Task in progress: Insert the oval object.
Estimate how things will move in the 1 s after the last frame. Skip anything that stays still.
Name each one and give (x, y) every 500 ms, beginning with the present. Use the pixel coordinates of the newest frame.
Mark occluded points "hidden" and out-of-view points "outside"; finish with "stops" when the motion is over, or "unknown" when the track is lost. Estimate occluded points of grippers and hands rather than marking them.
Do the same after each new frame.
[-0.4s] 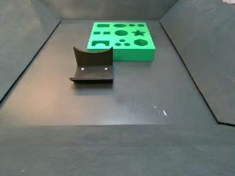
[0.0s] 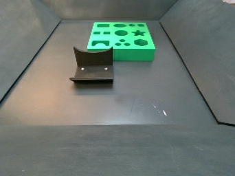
blue oval peg: hidden (123, 6) (123, 13)

